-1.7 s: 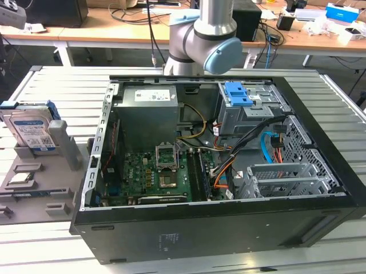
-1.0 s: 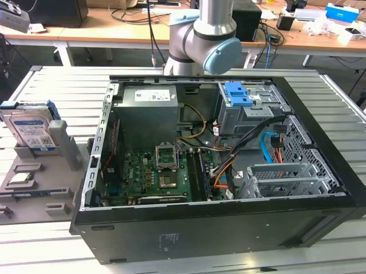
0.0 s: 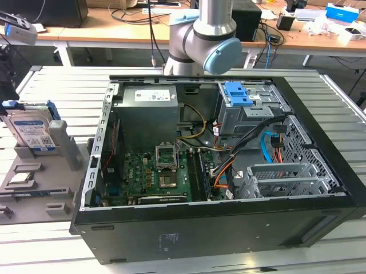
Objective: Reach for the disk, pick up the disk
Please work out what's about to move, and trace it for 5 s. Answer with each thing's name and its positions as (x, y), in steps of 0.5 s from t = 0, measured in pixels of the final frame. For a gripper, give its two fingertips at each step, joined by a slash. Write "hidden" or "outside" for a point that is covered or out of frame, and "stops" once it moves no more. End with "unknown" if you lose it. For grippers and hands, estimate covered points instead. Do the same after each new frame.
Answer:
black two-finger gripper: (3, 115)/(15, 99) (5, 117)/(17, 101) (6, 119)/(18, 103) (7, 120)/(19, 104) (8, 122)/(20, 107) (10, 125)/(22, 109) (11, 127)/(23, 112) (14, 126)/(22, 114) (15, 125)/(21, 115) stops

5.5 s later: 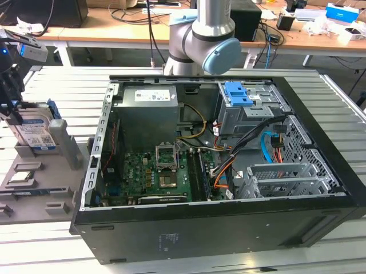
hard disk in blue caddy: (35, 128) (35, 128) (35, 128) (35, 128) (33, 124) (31, 120) (30, 116) (28, 112) (27, 107) (25, 101) (23, 96)
black two-finger gripper: (17, 124)/(20, 117) (17, 124)/(20, 117) (16, 124)/(20, 117) (16, 123)/(19, 116) (13, 119)/(17, 112) (11, 115)/(15, 107) (9, 110)/(13, 102) (6, 105)/(10, 97) (3, 99)/(7, 92) (1, 92)/(5, 84) outside

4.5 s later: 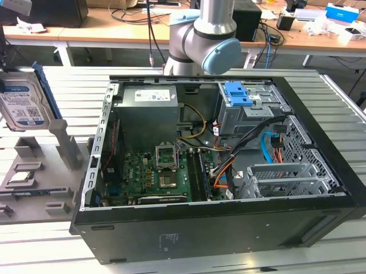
hard disk in blue caddy: (25, 101) (23, 96) (21, 91) (20, 86) (18, 80) (16, 74) (15, 67) (14, 61) (13, 55) (12, 48) (12, 42)

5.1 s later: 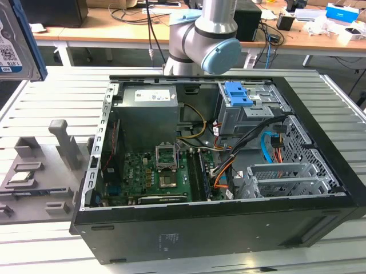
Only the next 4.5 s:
hard disk in blue caddy: (11, 41) (11, 37) (11, 32) (11, 28) (10, 23) (10, 19) (9, 15) (9, 11) (8, 7) (8, 4)

